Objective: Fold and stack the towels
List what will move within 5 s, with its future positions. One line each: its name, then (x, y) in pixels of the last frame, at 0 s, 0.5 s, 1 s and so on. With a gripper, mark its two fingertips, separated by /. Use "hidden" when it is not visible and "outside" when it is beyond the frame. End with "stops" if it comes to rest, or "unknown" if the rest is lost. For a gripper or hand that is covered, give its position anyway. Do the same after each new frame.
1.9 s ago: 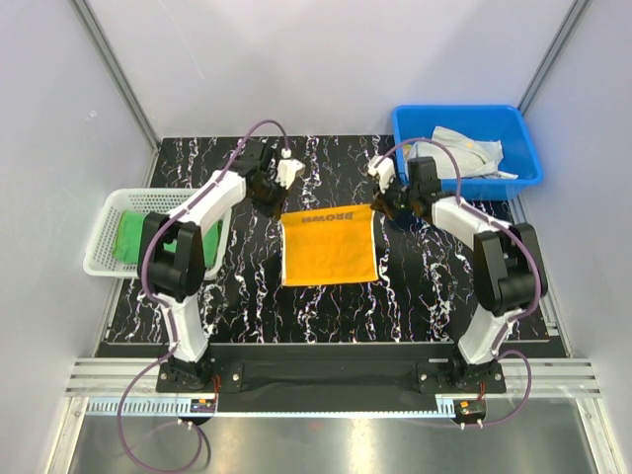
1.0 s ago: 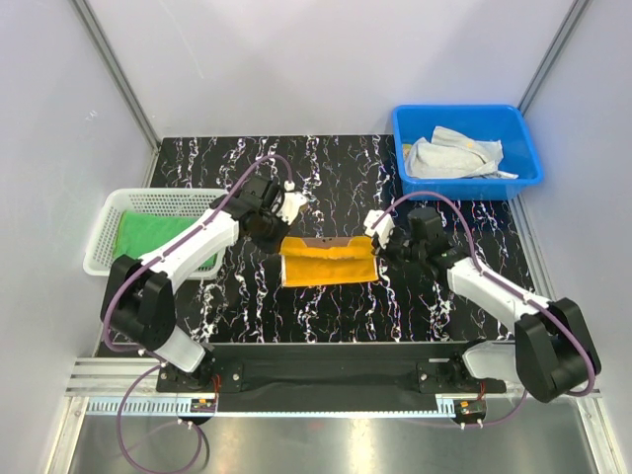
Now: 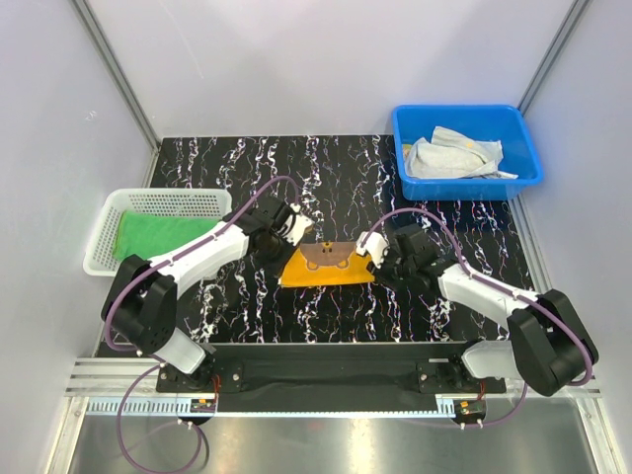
orange bear towel: (328, 264) (328, 264) (330, 263) (331, 263) (332, 263) (330, 263) (330, 263) (331, 263) (331, 263) (316, 255) (257, 236)
robot's left gripper: (278, 272)/(281, 275) (282, 258)/(290, 262) (282, 273)/(291, 274) (285, 254)/(297, 255) (279, 256)/(291, 256) (273, 255)/(288, 255) (274, 264)/(290, 262) (280, 267)/(294, 264) (288, 270)/(296, 268) (281, 253)/(281, 253) (223, 225)/(223, 225)
robot's right gripper: (376, 279)/(378, 274) (366, 269)/(371, 261) (365, 269)/(365, 269) (366, 248)/(366, 248) (372, 250)/(372, 250) (371, 264)/(371, 264) (372, 273)/(372, 273) (368, 261)/(375, 262) (367, 254)/(374, 254) stops

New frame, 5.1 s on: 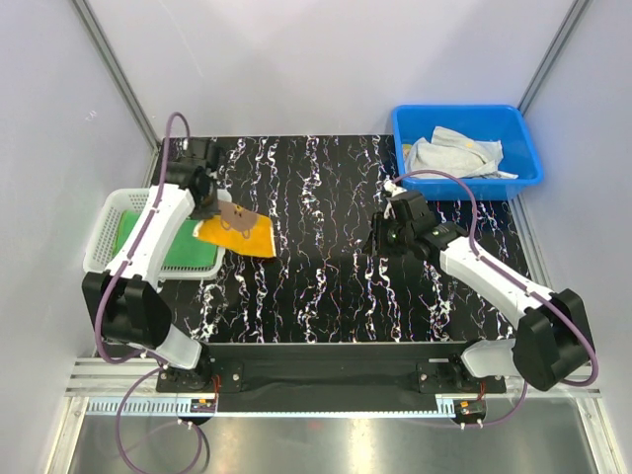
orange bear towel: (237, 230) (204, 229) (184, 231) (168, 233) stops
white towel: (453, 158) (453, 158) (453, 158) (453, 158) (453, 158) (451, 157) (453, 147) (458, 135) (451, 147) (446, 152) (444, 153)
robot's left gripper: (203, 218)/(203, 218) (163, 222)/(163, 222) (137, 223)/(137, 223) (118, 206)/(152, 201) (242, 195)/(278, 200) (251, 200)/(285, 204) (256, 201)/(289, 205) (250, 198)/(284, 201) stops
robot's right gripper: (364, 250)/(371, 250) (355, 234)/(362, 234) (345, 229)/(352, 229) (335, 214)/(363, 214) (416, 130)/(446, 138) (449, 155)/(473, 163) (462, 155)/(462, 155) (482, 90)/(482, 90) (469, 105)/(472, 105) (463, 113)/(464, 113) (456, 135)/(465, 137)

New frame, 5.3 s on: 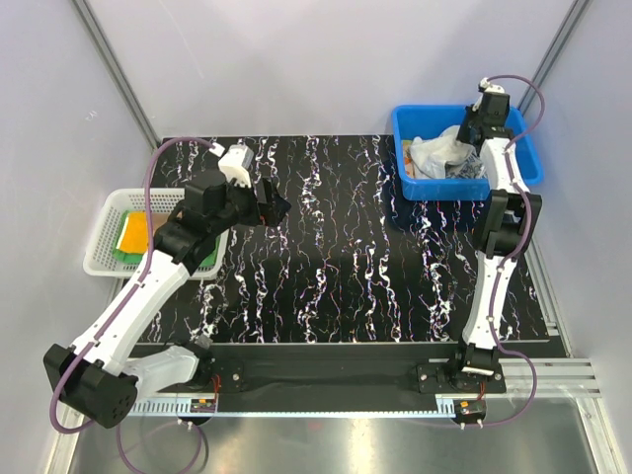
white towel: (442, 153) (434, 153) (383, 217) (347, 291) (347, 291) (347, 291) (344, 291) (335, 291) (330, 290) stops
robot's left gripper: (259, 200)/(290, 204) (283, 207)/(307, 214) (250, 209)/(281, 217) (271, 230)/(298, 233) (308, 242)/(327, 245) (322, 247)/(338, 251) (328, 238)/(328, 238) (301, 228)/(301, 228) (285, 266)/(285, 266) stops
robot's right gripper: (462, 135)/(462, 135) (472, 74)/(472, 74) (368, 218)/(368, 218) (370, 262)/(382, 262) (387, 278)/(394, 280) (382, 283)/(389, 285) (387, 252)/(387, 252) (381, 240)/(388, 241) (347, 246)/(354, 247) (338, 236)/(344, 236) (338, 238)/(342, 237)

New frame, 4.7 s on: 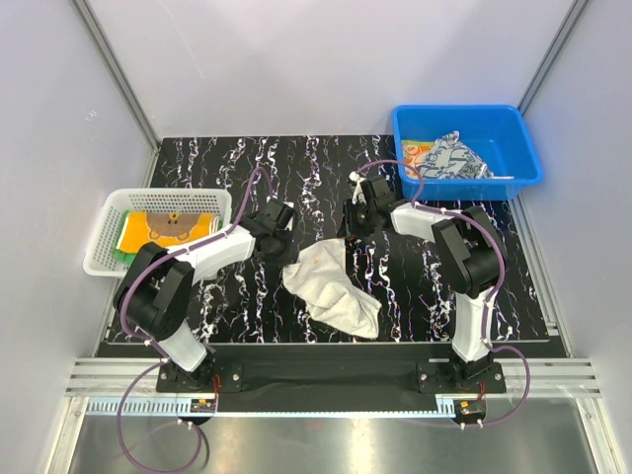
white towel: (330, 290) (330, 290) (329, 276) (326, 221) (332, 185) (344, 232) (339, 244) (333, 240) (332, 247) (331, 255) (333, 261)
robot's left gripper: (286, 264)/(286, 264) (286, 264)/(286, 264) (286, 264)/(286, 264) (280, 175)/(280, 175) (264, 158)/(264, 158) (277, 164)/(277, 164) (286, 147)/(286, 147) (284, 154)/(284, 154) (285, 197)/(285, 197) (286, 231)/(286, 231) (291, 261)/(291, 261)
robot's right gripper: (339, 237)/(344, 236) (337, 238)/(342, 238) (340, 242)/(340, 242) (361, 168)/(361, 168) (408, 161)/(408, 161) (428, 165)/(428, 165) (386, 146)/(386, 146) (364, 152)/(364, 152) (372, 197)/(372, 197) (375, 232)/(375, 232) (375, 264)/(375, 264)

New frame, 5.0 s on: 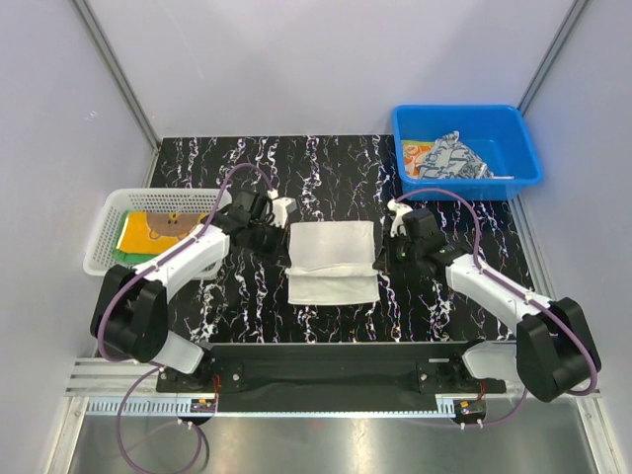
robot's left gripper: (290, 264)/(290, 264) (281, 274)/(291, 276) (288, 287)/(295, 287) (291, 294)/(292, 294) (291, 289)/(291, 289) (288, 290)/(293, 290) (290, 296)/(290, 296) (290, 289)/(290, 289) (284, 299)/(290, 299) (287, 295)/(295, 295) (289, 289)/(298, 288)
robot's right gripper: (375, 266)/(375, 266) (376, 276)/(383, 276) (375, 284)/(380, 285) (377, 292)/(377, 292) (375, 286)/(375, 286) stops

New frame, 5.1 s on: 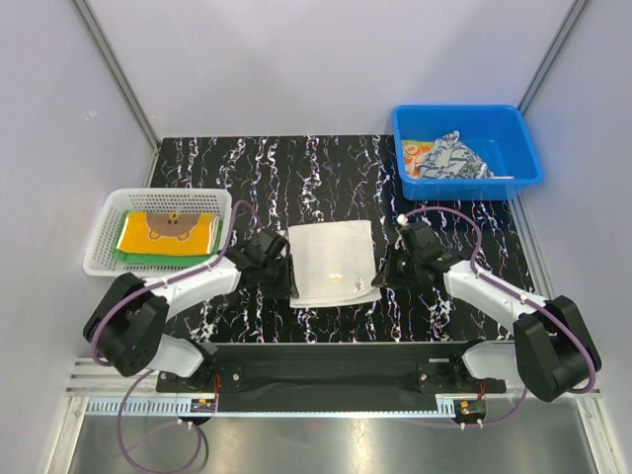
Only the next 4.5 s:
robot's left gripper: (289, 296)/(298, 294) (291, 299)/(295, 298) (289, 298)/(293, 298) (291, 296)/(294, 295) (292, 292)/(292, 292) (291, 304)/(291, 304) (291, 304)/(291, 304) (288, 303)/(288, 303) (279, 290)/(292, 290) (295, 228)/(306, 231)
robot's right gripper: (374, 283)/(374, 283) (374, 283)/(374, 283) (374, 284)/(374, 284) (374, 285)/(374, 285) (375, 285)/(375, 285) (383, 301)/(383, 301) (381, 307)/(381, 307) (377, 305)/(378, 305) (375, 294)/(379, 295) (365, 238)/(369, 238)

